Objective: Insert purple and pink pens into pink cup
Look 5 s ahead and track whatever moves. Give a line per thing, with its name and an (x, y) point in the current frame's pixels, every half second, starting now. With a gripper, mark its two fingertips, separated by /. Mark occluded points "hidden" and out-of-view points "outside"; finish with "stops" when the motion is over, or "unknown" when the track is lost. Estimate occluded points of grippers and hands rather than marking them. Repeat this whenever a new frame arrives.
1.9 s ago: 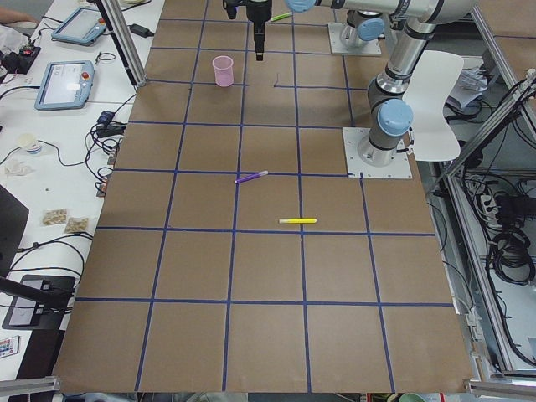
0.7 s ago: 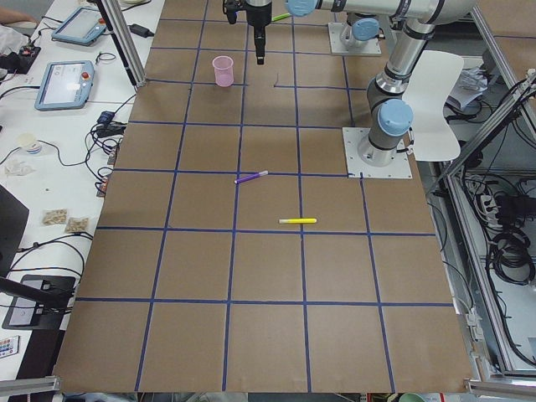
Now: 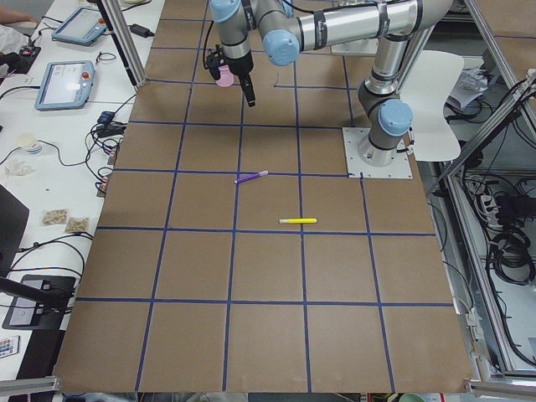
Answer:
purple pen: (251, 177) (251, 177) (251, 177) (251, 177) (251, 177) (251, 177) (251, 177) (251, 177) (251, 175) (250, 173) (250, 166)
robot's left gripper: (251, 107)/(246, 90) (236, 147)/(229, 129) (242, 169)/(232, 153) (243, 180)/(232, 165) (244, 183)/(234, 168) (247, 185)/(238, 172) (244, 180)/(241, 175) (242, 179)/(240, 176) (241, 177)/(239, 174) (241, 177)/(239, 173) (239, 169)/(237, 166)
robot's right gripper: outside outside outside outside outside outside (279, 1)/(268, 0) (279, 3)/(268, 2) (276, 4)/(271, 3) outside outside

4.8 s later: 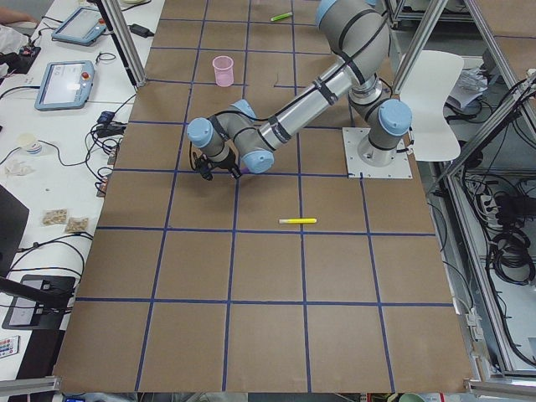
purple pen: (250, 170) (249, 159) (248, 150) (246, 143) (245, 138) (245, 135) (240, 123) (233, 108) (225, 90) (215, 65) (209, 52)
pink pen: hidden hidden hidden hidden (227, 34) (228, 49) (227, 57) (225, 61) (224, 65) stops
robot's left gripper: (240, 173)/(238, 170) (238, 164)/(236, 161) (237, 153)/(235, 150) (235, 145)/(233, 142) (234, 143)/(233, 139) (234, 141)/(233, 138) (233, 137)/(231, 133) (230, 128)/(228, 124) (217, 94)/(216, 91) (208, 65)/(208, 62) (202, 50)/(202, 46)
robot's right gripper: outside outside outside (239, 14)/(237, 12) (237, 35)/(235, 32) (238, 45)/(235, 42) (238, 49)/(233, 45) (235, 29)/(225, 18) outside outside outside

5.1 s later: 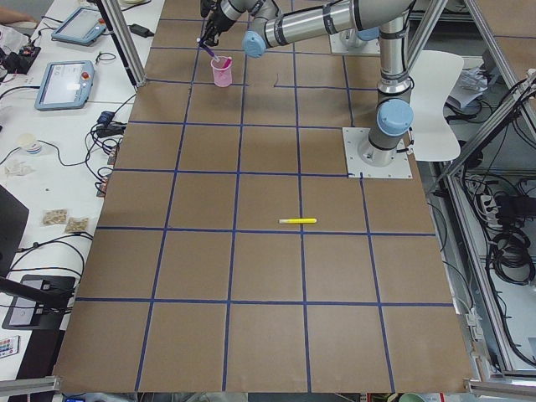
purple pen: (209, 50) (211, 53) (214, 56) (217, 59) (219, 63) (220, 67) stops
robot's left gripper: (202, 48)/(202, 45) (204, 49)/(204, 45) (208, 50)/(208, 47) (211, 55)/(211, 52) (214, 56)/(215, 53) (216, 61)/(216, 55) (212, 62)/(212, 46) (207, 74)/(208, 59) (228, 64)/(229, 48) (242, 64)/(244, 48) (244, 61)/(246, 45)

